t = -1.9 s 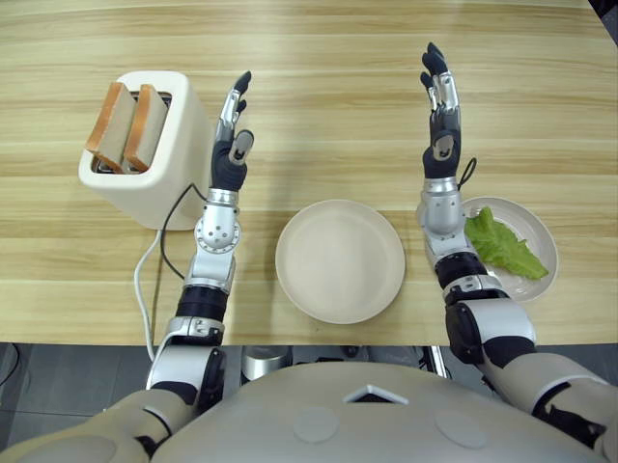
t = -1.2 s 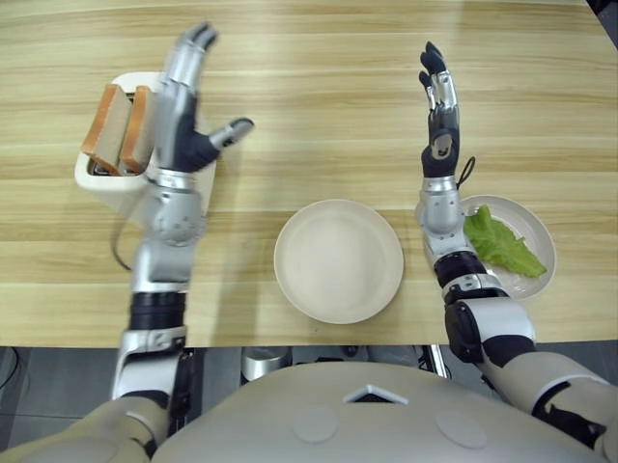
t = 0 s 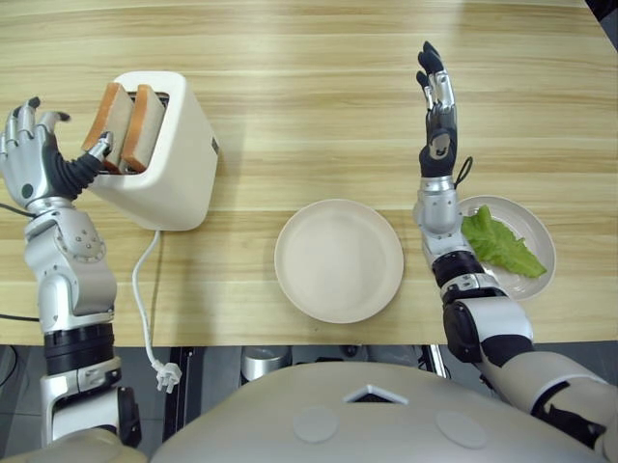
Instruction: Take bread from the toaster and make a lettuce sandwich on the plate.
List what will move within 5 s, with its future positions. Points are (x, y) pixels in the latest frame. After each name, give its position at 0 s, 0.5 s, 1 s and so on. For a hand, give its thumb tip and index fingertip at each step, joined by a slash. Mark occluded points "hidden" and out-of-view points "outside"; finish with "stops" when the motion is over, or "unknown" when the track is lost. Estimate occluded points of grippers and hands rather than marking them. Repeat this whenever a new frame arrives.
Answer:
slice of bread: (118, 137) (119, 137) (81, 90) (111, 12) (197, 101) (283, 191) (334, 248) (334, 253) (333, 253) (320, 248) (320, 246)
slice of bread: (149, 137) (149, 139) (148, 136) (162, 130) (154, 137) (147, 144) (143, 149) stops
green lettuce leaf: (500, 244) (500, 244) (500, 244) (500, 250) (496, 245) (492, 239) (489, 235) (487, 233) (490, 231) (482, 222) (465, 183)
round beige plate: (339, 261) (339, 261) (339, 261) (347, 262) (343, 262) (339, 262) (337, 262) (334, 261) (324, 252) (313, 245) (312, 242)
left robot hand: (109, 135)/(69, 117) (112, 141)/(93, 130) (60, 87)/(34, 75) outside outside outside (318, 221)/(313, 209) (320, 226)/(315, 214) (320, 222)/(314, 207) (318, 214)/(308, 187) (327, 201)/(318, 168)
right robot hand: (442, 138)/(427, 41) (442, 138)/(427, 41) (442, 138)/(427, 41) (512, 177)/(552, 55) (503, 204)/(534, 110) (494, 231)/(515, 164) (487, 246)/(501, 203) (486, 243)/(494, 215) (491, 240)/(492, 220) (486, 225)/(483, 208) (467, 185)/(463, 167)

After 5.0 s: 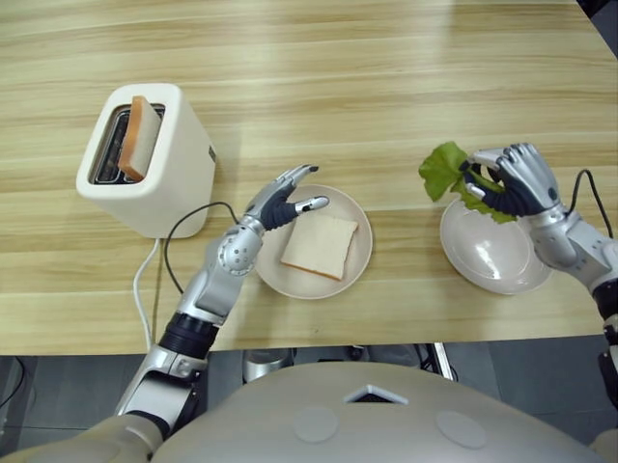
slice of bread: (143, 148) (144, 143) (144, 141) (145, 141) (146, 140) (146, 140) (148, 140) (148, 126) (160, 75) (258, 148) (324, 205)
green lettuce leaf: (465, 183) (374, 197) (331, 210) (322, 222) (313, 235) stops
left robot hand: (327, 201)/(318, 168) (289, 177)/(283, 124) (243, 151)/(230, 91) (191, 123)/(165, 65) (139, 96)/(100, 39) (135, 116)/(78, 71) (162, 145)/(129, 122) (146, 123)/(125, 104) (148, 62)/(127, 39) (251, 122)/(246, 104) (324, 171)/(326, 159)
right robot hand: (467, 185)/(463, 167) (381, 199)/(371, 180) (344, 205)/(329, 181) (341, 207)/(320, 173) (337, 208)/(311, 166) (348, 189)/(323, 135) (360, 179)/(337, 120) (366, 172)/(345, 113) (377, 165)/(361, 101) (420, 154)/(407, 75) (442, 151)/(433, 64)

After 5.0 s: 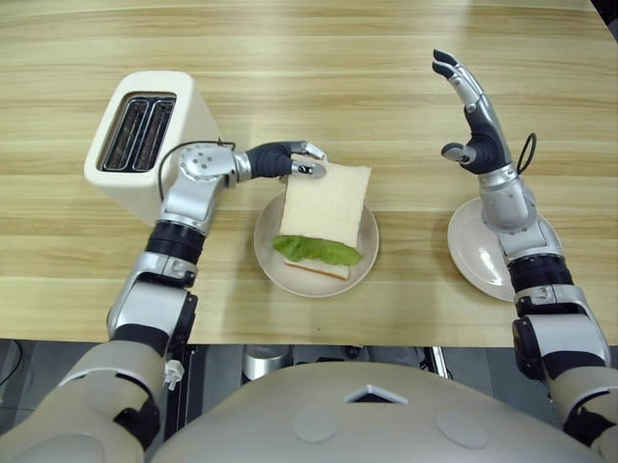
slice of bread: (323, 246) (323, 246) (325, 248) (331, 245) (331, 243) (331, 242) (331, 240) (333, 239) (336, 238) (334, 232) (333, 204)
slice of bread: (324, 205) (330, 222) (323, 239) (327, 237) (328, 236) (330, 237) (333, 238) (334, 236) (336, 233) (334, 227) (333, 199)
green lettuce leaf: (315, 237) (316, 237) (318, 241) (323, 238) (323, 237) (323, 234) (323, 231) (325, 229) (326, 228) (326, 223) (325, 197)
round beige plate: (317, 239) (318, 239) (321, 241) (324, 239) (323, 237) (323, 235) (323, 234) (325, 233) (328, 233) (329, 226) (328, 198)
left robot hand: (324, 171)/(326, 159) (330, 191)/(331, 180) (325, 211)/(323, 200) (329, 210)/(326, 199) (327, 202)/(324, 189) (314, 168)/(310, 143) (301, 134)/(296, 98) (283, 193)/(285, 166) (263, 275)/(275, 262) (268, 282)/(278, 272) (286, 259)/(295, 246)
right robot hand: (442, 151)/(433, 64) (436, 154)/(423, 70) (434, 157)/(421, 76) (406, 208)/(374, 135) (359, 294)/(312, 239) (356, 298)/(312, 245) (354, 301)/(312, 252) (377, 296)/(351, 270) (406, 288)/(399, 290) (378, 301)/(368, 299) (361, 273)/(349, 266)

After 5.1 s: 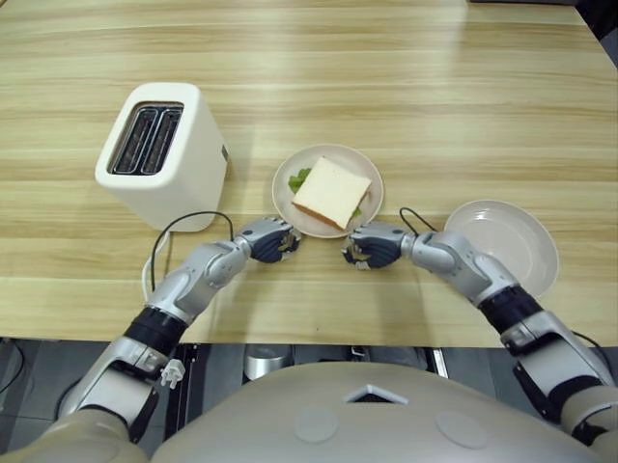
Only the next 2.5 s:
slice of bread: (332, 197) (339, 162) (347, 146) stops
slice of bread: (332, 192) (338, 157) (346, 141) stops
green lettuce leaf: (324, 191) (333, 158) (341, 142) stops
round beige plate: (327, 191) (336, 157) (346, 141) stops
left robot hand: (290, 254)/(298, 240) (297, 214)/(304, 200) (313, 184)/(315, 137) (285, 150)/(295, 79) (251, 139)/(255, 63) (241, 138)/(239, 58)
right robot hand: (358, 265)/(347, 258) (347, 229)/(339, 222) (338, 169)/(342, 200) (482, 124)/(416, 44) (457, 146)/(428, 39) (449, 149)/(421, 45)

